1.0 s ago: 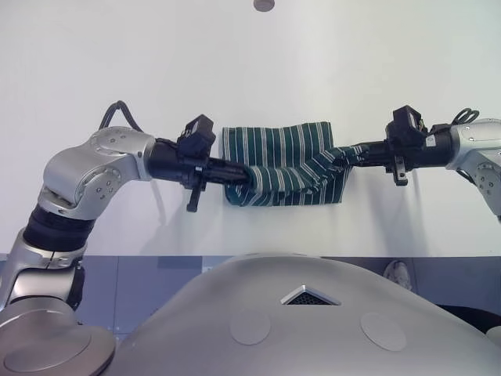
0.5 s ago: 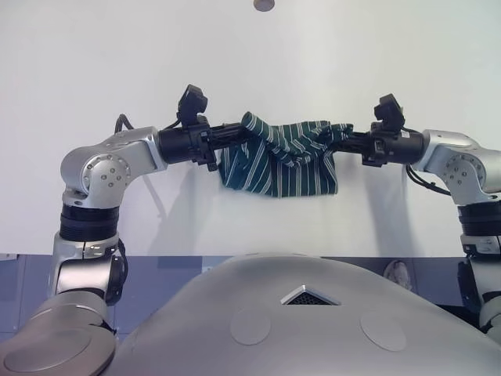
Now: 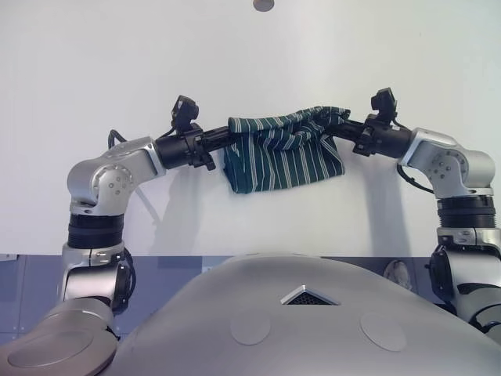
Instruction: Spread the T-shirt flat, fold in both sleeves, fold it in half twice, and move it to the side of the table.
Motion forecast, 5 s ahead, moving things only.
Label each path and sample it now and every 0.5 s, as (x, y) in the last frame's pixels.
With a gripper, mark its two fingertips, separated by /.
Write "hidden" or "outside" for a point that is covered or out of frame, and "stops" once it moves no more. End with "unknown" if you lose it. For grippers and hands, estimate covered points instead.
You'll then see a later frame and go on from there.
green striped T-shirt: (283, 151) (283, 144) (283, 144) (232, 113) (180, 82) (138, 57) (136, 59) stops
left gripper: (244, 128)/(244, 133) (236, 107)/(238, 112) (273, 73)/(292, 111) (218, 62)/(231, 87) (162, 50)/(170, 63) (127, 38)/(134, 39) (168, 19)/(196, 20) (210, 0)/(258, 0) (200, 0)/(250, 0) (190, 0)/(242, 0) (182, 0)/(236, 0)
right gripper: (323, 126)/(325, 121) (326, 93)/(327, 90) (349, 80)/(380, 87) (369, 74)/(398, 86) (388, 68)/(417, 85) (405, 58)/(438, 77) (412, 29)/(470, 38) (419, 0)/(499, 0) (399, 3)/(476, 0) (380, 6)/(450, 0) (364, 8)/(430, 0)

